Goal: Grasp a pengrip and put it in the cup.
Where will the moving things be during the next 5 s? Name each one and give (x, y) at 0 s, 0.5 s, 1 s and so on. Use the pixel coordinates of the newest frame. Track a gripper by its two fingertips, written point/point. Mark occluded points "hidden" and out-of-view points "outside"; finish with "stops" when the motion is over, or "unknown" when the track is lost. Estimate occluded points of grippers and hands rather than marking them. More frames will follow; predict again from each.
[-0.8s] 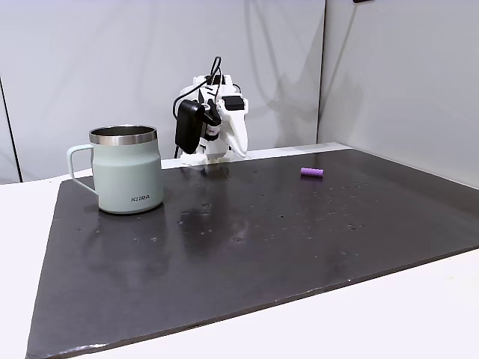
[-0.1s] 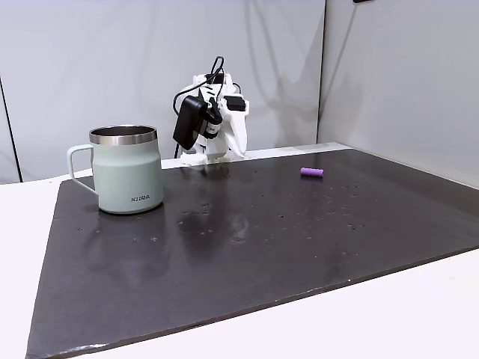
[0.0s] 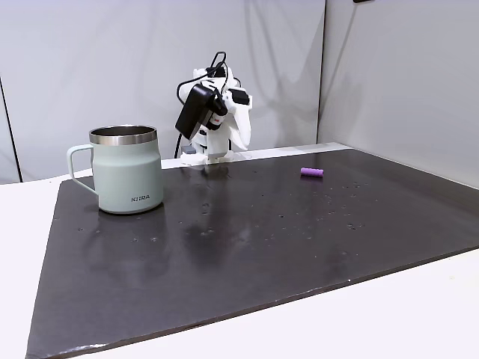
purple pen grip: (312, 172) (312, 172) (312, 172) (312, 172) (312, 172) (311, 173) (306, 168) (269, 139) (200, 98) (137, 72) (129, 91)
white robot gripper: (248, 147)/(245, 150) (270, 105)/(273, 101) (294, 117)/(315, 114) (299, 147)/(314, 143) (304, 169)/(316, 163) (310, 178)/(318, 172) (309, 173)/(314, 167) (270, 142)/(277, 137) (199, 98)/(200, 97) (134, 69)/(127, 72) (128, 87)/(119, 92)

